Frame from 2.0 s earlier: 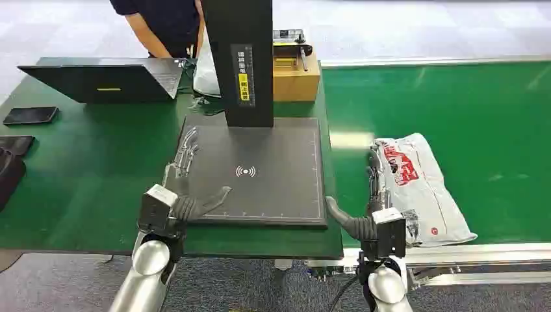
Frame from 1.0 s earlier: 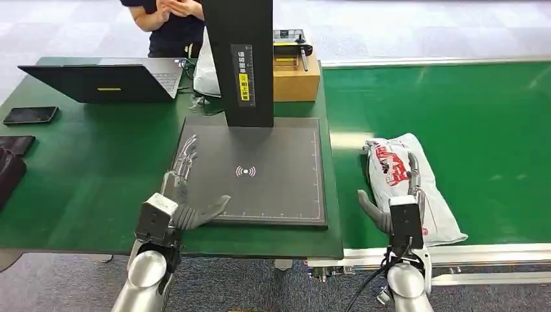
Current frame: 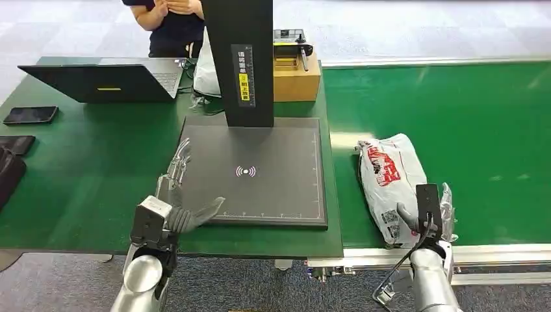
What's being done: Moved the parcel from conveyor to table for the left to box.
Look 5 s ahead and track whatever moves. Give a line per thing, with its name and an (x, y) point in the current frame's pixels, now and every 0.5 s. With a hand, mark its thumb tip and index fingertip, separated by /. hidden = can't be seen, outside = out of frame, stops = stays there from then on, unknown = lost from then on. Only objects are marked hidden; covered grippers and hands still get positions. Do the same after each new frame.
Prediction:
white plastic parcel with red print: (399, 191) (397, 191) (395, 190) (393, 190) (395, 189) (392, 151) (352, 131) (297, 144) (262, 167) (268, 176) (269, 178)
left robot hand: (223, 198)/(189, 139) (223, 199)/(188, 140) (223, 200)/(188, 140) (223, 201)/(188, 141) (221, 199)/(185, 140) (221, 198)/(184, 139) (219, 197)/(182, 136) (220, 194)/(184, 133) (224, 190)/(187, 129) (230, 189)/(194, 126) (232, 190)/(197, 128)
right robot hand: (399, 205)/(445, 183) (399, 207)/(439, 189) (399, 209)/(432, 195) (399, 211)/(425, 202) (399, 209)/(424, 200) (393, 184)/(421, 170) (362, 171)/(388, 153) (320, 179)/(337, 156) (291, 194)/(303, 170) (296, 188)/(309, 147) (302, 190)/(314, 145)
human hand on the left: (163, 3)/(169, 0) (164, 3)/(170, 0) (166, 4)/(172, 0) (167, 4)/(173, 0) (168, 3)/(174, 1) (171, 3)/(177, 0) (171, 2)/(178, 0) (171, 2)/(178, 0) (171, 2)/(177, 0) (171, 3)/(177, 0) (124, 24)/(120, 28)

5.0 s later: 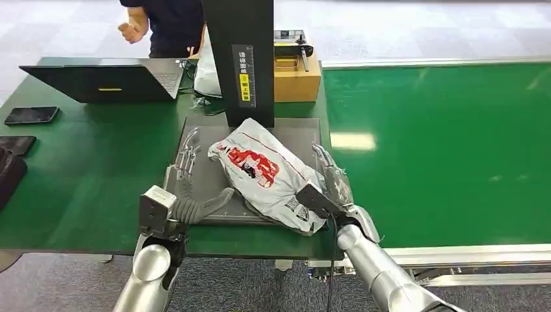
white plastic parcel with red print: (269, 178) (271, 179) (273, 179) (273, 179) (273, 179) (273, 179) (273, 179) (273, 179) (273, 179) (275, 179) (263, 164)
left robot hand: (232, 190)/(197, 128) (231, 193)/(196, 133) (229, 196)/(193, 136) (228, 195)/(192, 136) (232, 191)/(199, 131) (244, 184)/(220, 121) (256, 177)/(241, 112) (269, 186)/(273, 126) (269, 202)/(278, 151) (270, 204)/(276, 161) (265, 184)/(256, 154)
right robot hand: (302, 190)/(314, 145) (308, 190)/(340, 141) (316, 194)/(361, 144) (327, 203)/(372, 155) (329, 207)/(375, 158) (327, 207)/(373, 158) (325, 208)/(372, 157) (323, 205)/(371, 154) (322, 205)/(369, 153) (321, 205)/(368, 153) (318, 207)/(362, 154)
human hand on the left: (124, 24)/(120, 28) (133, 41)/(128, 48) (140, 52)/(136, 60) (142, 53)/(139, 60) stops

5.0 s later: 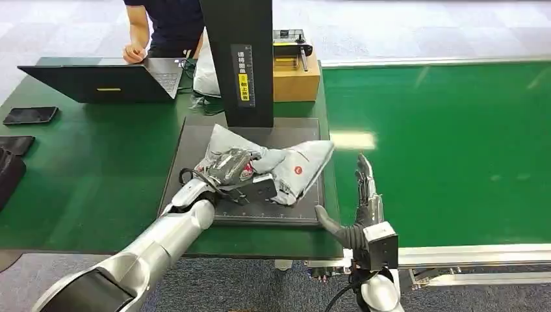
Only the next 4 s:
white plastic parcel with red print: (263, 164) (242, 122) (151, 102) (68, 99) (25, 129) (51, 177) (83, 193) stops
left robot hand: (265, 184)/(256, 154) (242, 146)/(216, 124) (156, 122)/(126, 112) (79, 122)/(42, 118) (41, 147)/(2, 150) (59, 162)/(6, 152) (102, 152)/(41, 128) (168, 174)/(127, 124) (226, 208)/(194, 143)
right robot hand: (318, 207)/(362, 154) (316, 207)/(359, 155) (319, 209)/(363, 158) (320, 209)/(365, 159) (319, 209)/(365, 157) (317, 209)/(363, 156) (320, 210)/(365, 158) (326, 215)/(370, 164) (325, 218)/(367, 167)

